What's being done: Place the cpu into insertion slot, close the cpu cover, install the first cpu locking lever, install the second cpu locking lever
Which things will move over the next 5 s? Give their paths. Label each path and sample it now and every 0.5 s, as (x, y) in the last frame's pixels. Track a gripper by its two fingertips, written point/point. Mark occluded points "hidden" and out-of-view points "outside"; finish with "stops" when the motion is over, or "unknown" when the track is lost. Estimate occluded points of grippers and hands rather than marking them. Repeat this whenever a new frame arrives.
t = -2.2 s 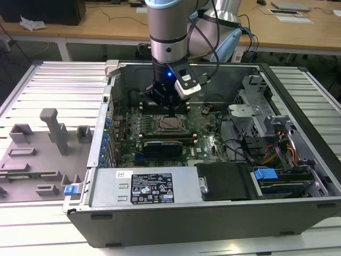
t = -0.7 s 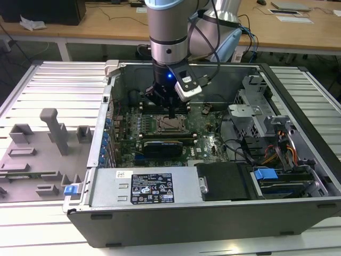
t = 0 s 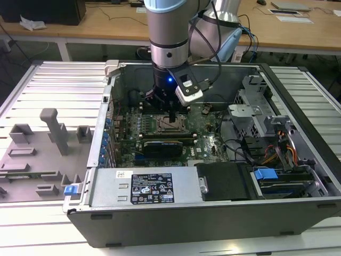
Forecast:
gripper: (173, 121)/(172, 121) (173, 125)/(173, 125) (171, 127)/(171, 127) (169, 129)/(168, 129) (167, 132)/(167, 132) (166, 132)/(166, 132) (164, 132)/(164, 132) (164, 133)/(163, 133) (162, 133)/(162, 133) (160, 132)/(159, 132) (156, 132)/(156, 132)

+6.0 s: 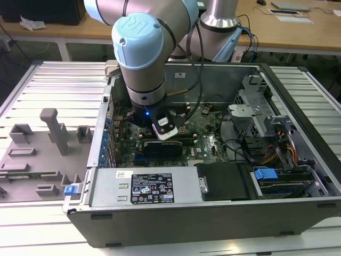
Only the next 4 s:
gripper: (155, 132)/(155, 132) (155, 128)/(155, 128) (156, 125)/(156, 125) (160, 125)/(159, 125) (166, 126)/(166, 126) (172, 127)/(171, 127) (172, 123)/(171, 123) (172, 121)/(171, 121) (171, 119)/(171, 119)

